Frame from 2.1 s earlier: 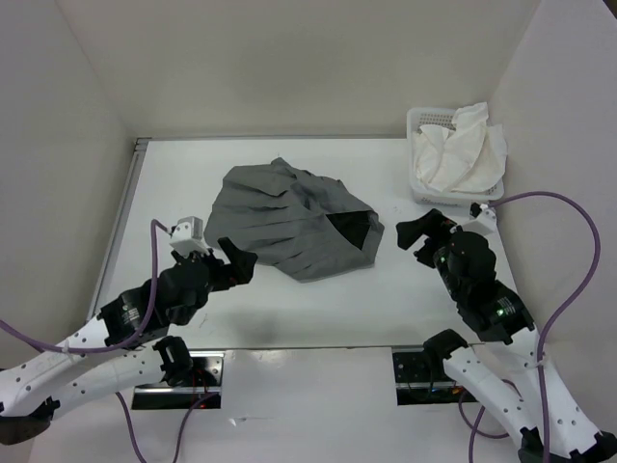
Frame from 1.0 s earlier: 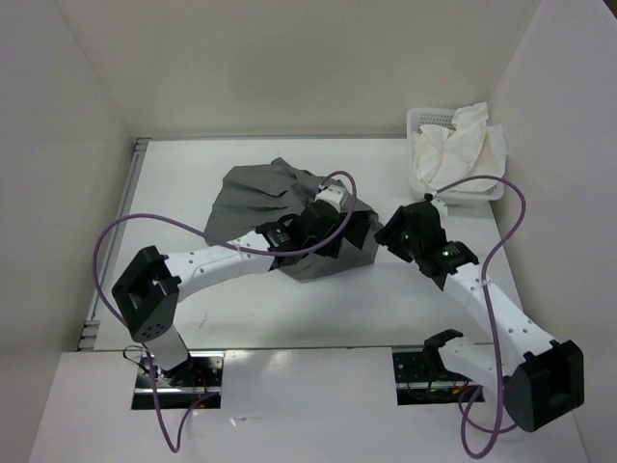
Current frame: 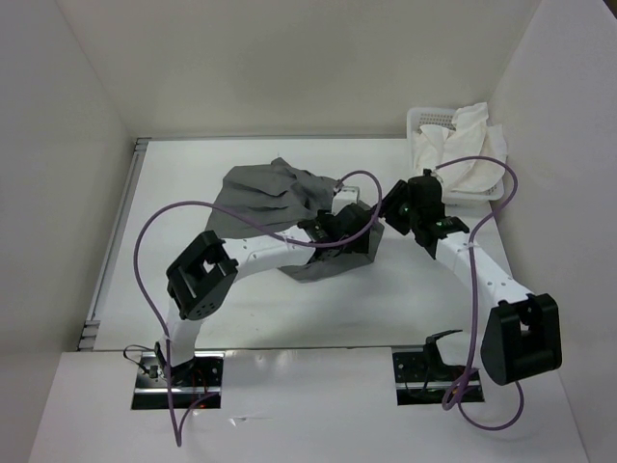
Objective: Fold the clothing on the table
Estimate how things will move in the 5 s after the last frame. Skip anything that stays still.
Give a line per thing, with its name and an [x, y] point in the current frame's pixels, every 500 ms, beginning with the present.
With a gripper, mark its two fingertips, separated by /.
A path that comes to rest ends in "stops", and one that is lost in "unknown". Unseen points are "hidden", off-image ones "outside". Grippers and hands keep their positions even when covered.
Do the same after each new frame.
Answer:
grey pleated skirt: [292, 219] [292, 219] [290, 219] [288, 219] [287, 223] [284, 232] [281, 240] [280, 245] stops
robot's left gripper: [336, 239]/[363, 242] [331, 254]/[346, 256] [322, 265]/[322, 265] [307, 277]/[307, 277] [308, 270]/[308, 270] [297, 263]/[316, 262] [290, 267]/[308, 266] [275, 298]/[290, 299] [269, 312]/[275, 312] [268, 305]/[268, 305] [266, 302]/[266, 302]
robot's right gripper: [374, 208]/[387, 218] [374, 208]/[387, 218] [368, 209]/[384, 220] [358, 214]/[377, 224] [368, 228]/[368, 228] [336, 249]/[336, 249] [336, 245]/[345, 248] [334, 251]/[344, 253] [340, 241]/[352, 245] [333, 256]/[348, 259] [317, 277]/[333, 276]

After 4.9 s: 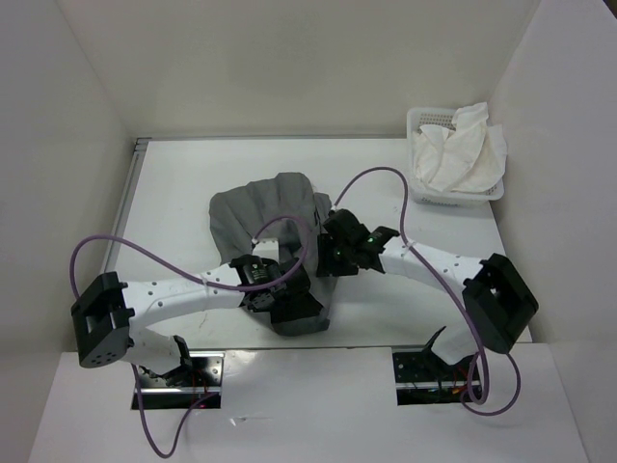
grey pleated skirt: [278, 247] [277, 246] [277, 245] [280, 245] [307, 256] [314, 258] stops
robot's left gripper: [266, 302]/[266, 302] [266, 302]/[266, 302] [265, 302]/[265, 302] [253, 297]/[253, 297] [250, 290]/[250, 290] [256, 290]/[256, 290] [257, 293]/[257, 293] [258, 295]/[258, 295] [257, 296]/[257, 296] [252, 298]/[252, 298] [244, 300]/[274, 294]
robot's right gripper: [319, 273]/[335, 273] [306, 284]/[322, 280] [312, 283]/[324, 281] [348, 239]/[348, 239] [376, 232]/[393, 237] [338, 262]/[353, 261] [325, 289]/[341, 283] [314, 287]/[331, 279] [322, 298]/[339, 289] [340, 298]/[341, 298] [340, 283]/[340, 283]

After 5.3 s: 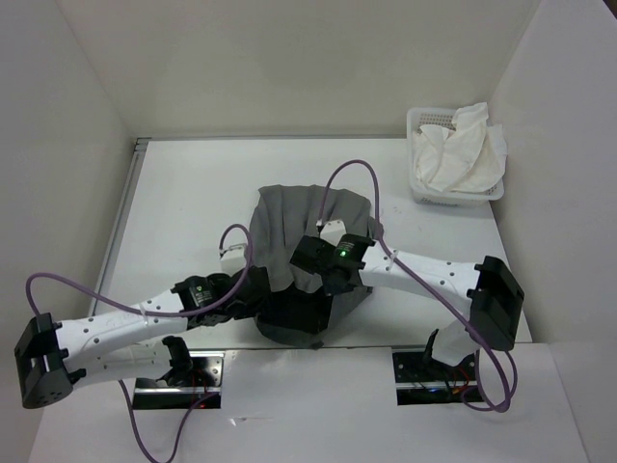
grey pleated skirt: [312, 259] [310, 259] [313, 253] [313, 243] [313, 237] [314, 255] [315, 273] [316, 261] [317, 143] [317, 157] [323, 200]
robot's left gripper: [243, 307]/[272, 301] [249, 316]/[256, 315] [253, 302]/[253, 302] [247, 243]/[247, 243] [235, 200]/[235, 200] [231, 149]/[231, 149] [226, 199]/[226, 199] [250, 210]/[250, 210] [248, 100]/[248, 100] [251, 149]/[251, 149] [254, 211]/[254, 211]
robot's right gripper: [341, 285]/[341, 285] [343, 282]/[343, 282] [352, 267]/[352, 267] [382, 232]/[382, 232] [379, 228]/[379, 228] [394, 181]/[394, 181] [393, 224]/[393, 224] [373, 229]/[373, 229] [384, 128]/[384, 128] [374, 164]/[374, 164] [367, 225]/[367, 225]

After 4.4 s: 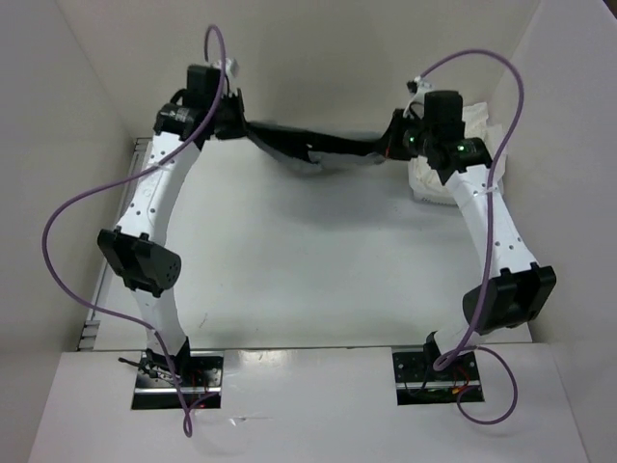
grey pleated skirt: [315, 148] [322, 190] [329, 233] [331, 247] [331, 247] [330, 247] [327, 245] [301, 234] [273, 223] stops
robot's left gripper: [249, 130]/[249, 130] [253, 210]/[253, 210] [262, 253]/[272, 254] [262, 235]/[286, 239] [308, 202]/[308, 202] [294, 196]/[294, 196] [274, 200]/[274, 200] [210, 206]/[210, 206] [210, 199]/[210, 199] [248, 198]/[248, 198] [247, 203]/[247, 203]
robot's right gripper: [376, 148]/[376, 148] [368, 219]/[368, 219] [346, 284]/[355, 285] [356, 287]/[356, 287] [363, 237]/[363, 237] [371, 236]/[371, 236] [373, 236]/[373, 236] [370, 232]/[378, 237] [353, 233]/[370, 242] [341, 214]/[358, 223] [331, 218]/[349, 228]

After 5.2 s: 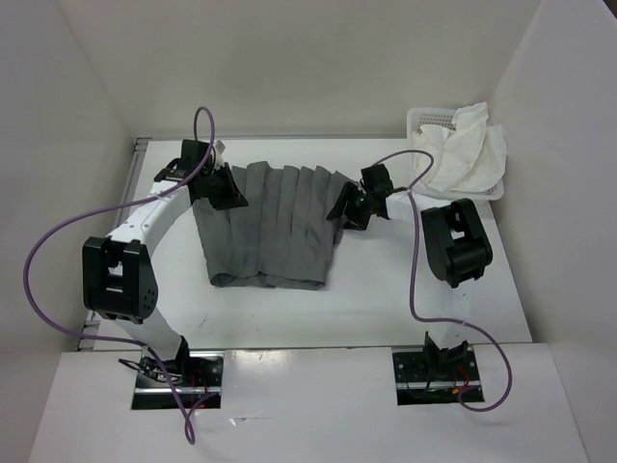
grey pleated skirt: [272, 223] [292, 224] [315, 226] [332, 228] [321, 227] [308, 226] [299, 227] [285, 230] stops
robot's left gripper: [247, 203]/[247, 203] [250, 208]/[250, 208] [270, 218]/[270, 218] [287, 224]/[287, 224] [298, 231]/[298, 231] [298, 244]/[298, 244] [296, 243]/[296, 243] [269, 216]/[269, 216] [253, 226]/[253, 226] [257, 234]/[257, 234] [258, 233]/[258, 233]
robot's right gripper: [328, 218]/[343, 226] [342, 226]/[342, 226] [389, 232]/[389, 232] [401, 209]/[401, 209] [351, 189]/[351, 189] [313, 178]/[313, 178] [282, 198]/[282, 198] [268, 199]/[268, 199] [276, 211]/[276, 211] [283, 203]/[283, 203] [260, 188]/[260, 188]

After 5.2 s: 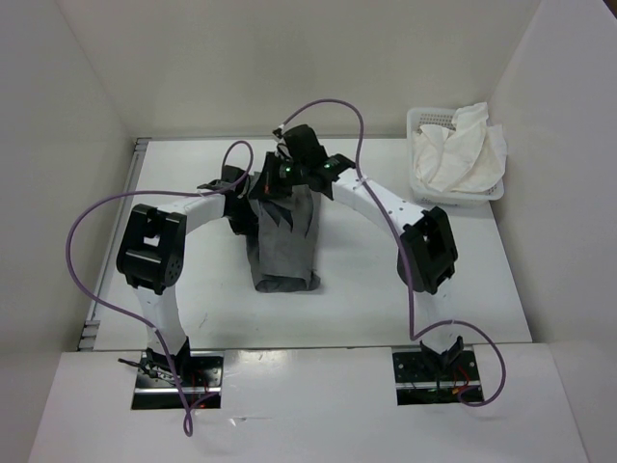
robot's left gripper: [258, 233]/[258, 233] [256, 233]/[256, 233] [253, 234]/[253, 234] [243, 228]/[243, 228] [228, 178]/[228, 178] [273, 224]/[273, 224] [282, 243]/[282, 243] [274, 230]/[274, 230] [229, 186]/[229, 186] [221, 188]/[221, 187] [226, 249]/[251, 239]
robot's right gripper: [249, 198]/[249, 198] [241, 238]/[242, 238] [225, 216]/[237, 218] [256, 192]/[273, 191] [299, 237]/[299, 237] [293, 255]/[293, 255] [295, 240]/[295, 240] [299, 249]/[299, 249] [298, 263]/[298, 263] [293, 264]/[299, 265] [293, 261]/[309, 262]

